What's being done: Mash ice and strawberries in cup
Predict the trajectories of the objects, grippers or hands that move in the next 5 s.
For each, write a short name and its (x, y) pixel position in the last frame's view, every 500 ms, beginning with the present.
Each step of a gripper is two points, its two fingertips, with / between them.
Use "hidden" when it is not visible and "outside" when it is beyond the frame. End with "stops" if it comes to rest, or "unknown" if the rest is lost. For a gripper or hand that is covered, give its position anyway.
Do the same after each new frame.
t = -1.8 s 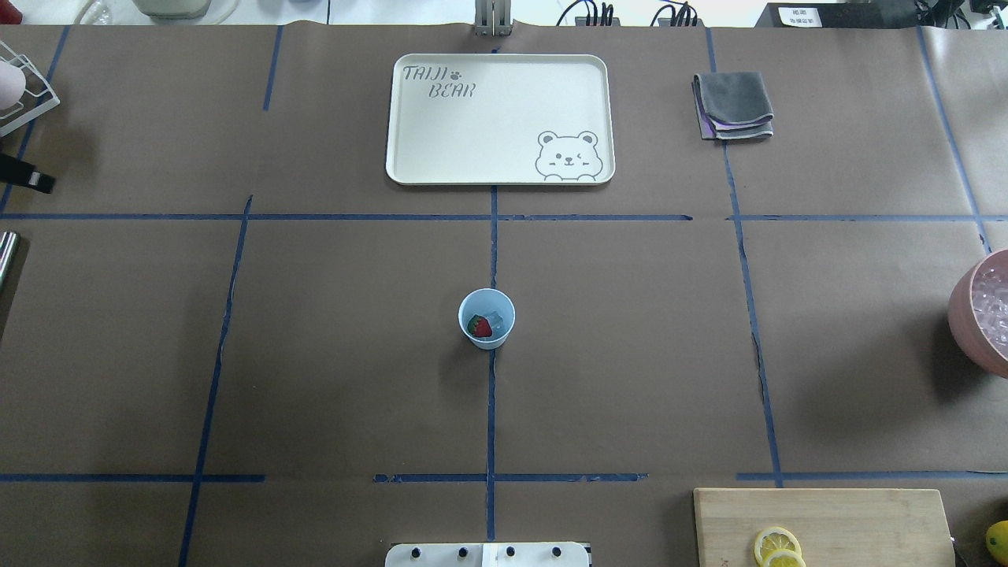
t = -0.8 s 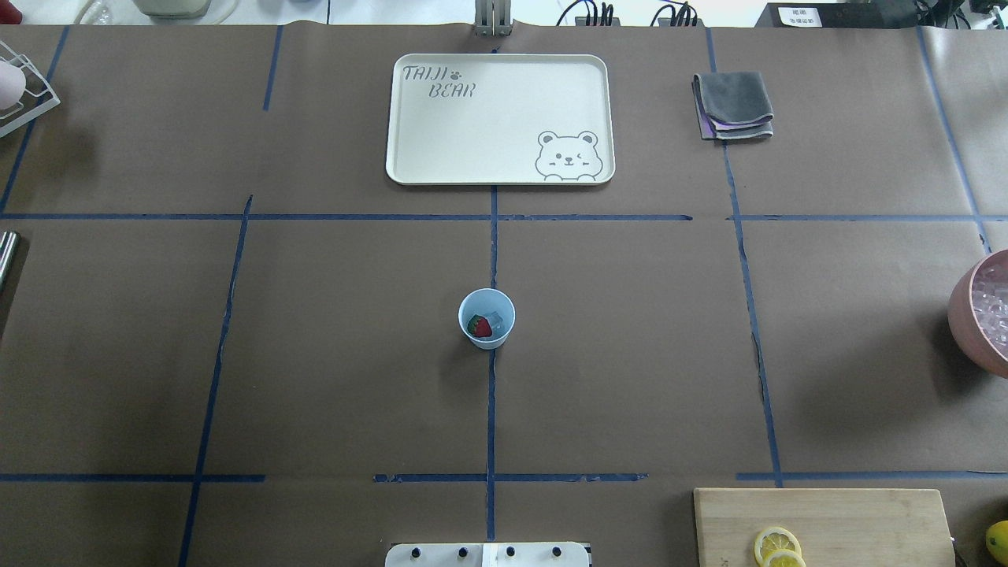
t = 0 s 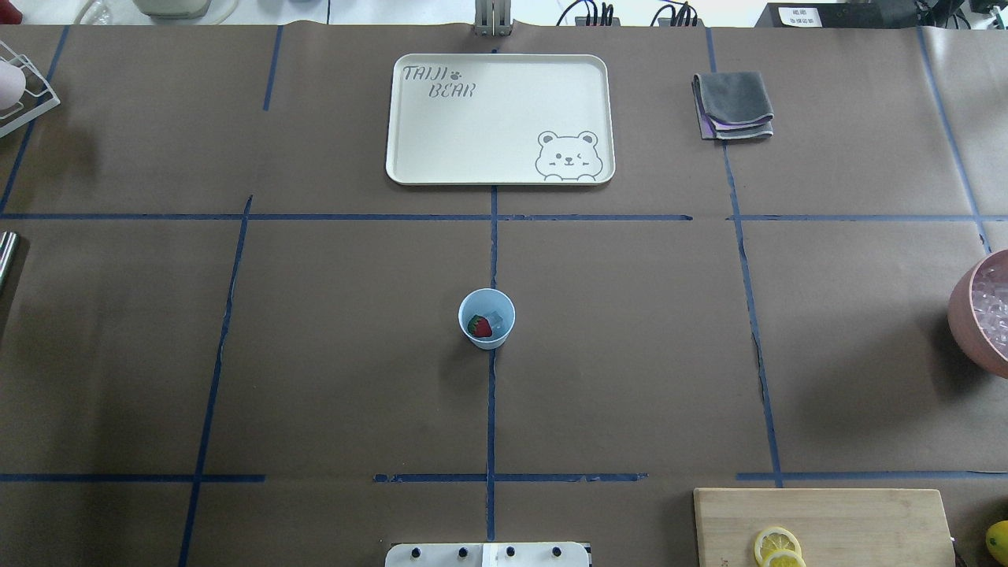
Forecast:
steel muddler with black tip: (5, 258) (5, 258) (5, 258) (5, 258) (36, 247) (204, 216) (385, 199) (495, 215) (505, 236) (509, 252) (509, 262)
robot's left gripper: outside/(5, 277) outside/(27, 281) outside/(46, 291) (20, 296)/(41, 296) (54, 264)/(69, 265) (184, 203)/(197, 207) (400, 178)/(414, 187) (501, 205)/(517, 219) (507, 221)/(523, 235) (507, 238)/(523, 251) (506, 250)/(522, 263)

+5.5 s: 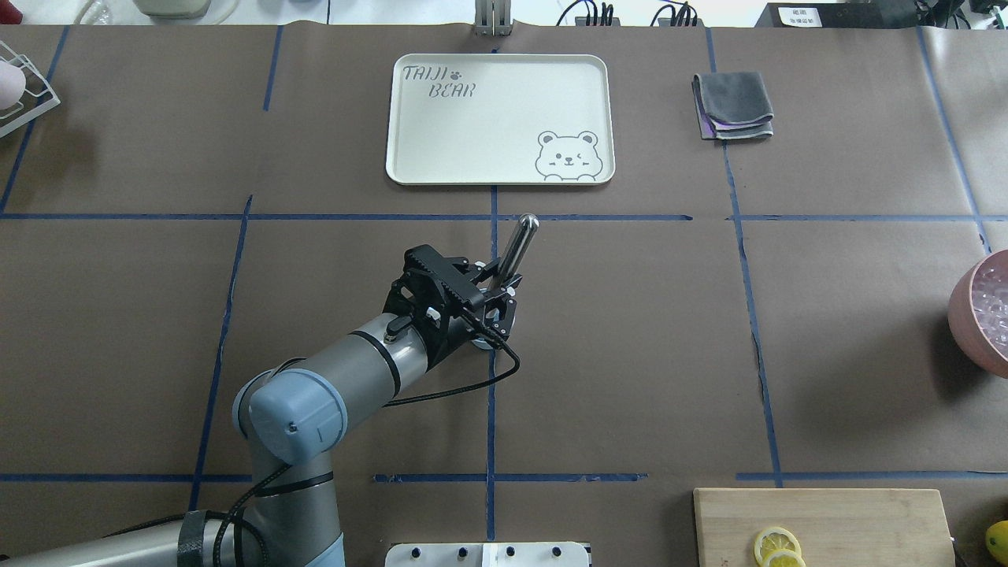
steel muddler with black tip: (509, 273) (509, 244) (510, 215) (427, 186) (277, 179) (102, 221) (46, 253) (9, 275) (6, 266) stops
robot's left gripper: (507, 259)/(522, 272) (511, 260)/(527, 273) (511, 215)/(529, 229) (429, 174)/(448, 185) (285, 172)/(303, 180) (125, 218)/(144, 222) (43, 264)/(63, 264) (34, 283)/(53, 283) (21, 299)/(39, 300) (16, 305)/(34, 307) (15, 307)/(34, 309)

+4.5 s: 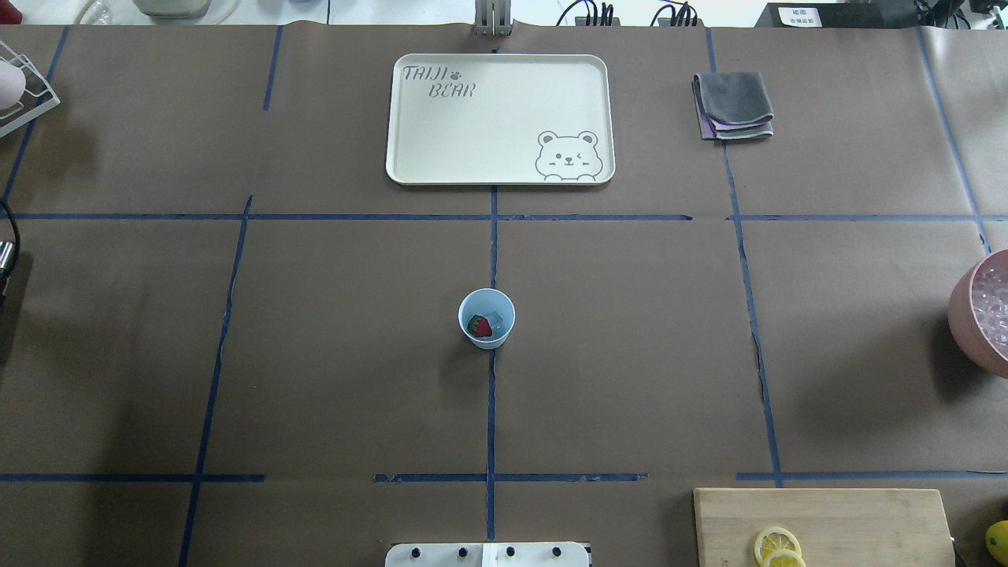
robot's left gripper: (16, 305)/(34, 307) (15, 307)/(35, 309) outside/(48, 298) outside outside outside outside outside outside outside outside

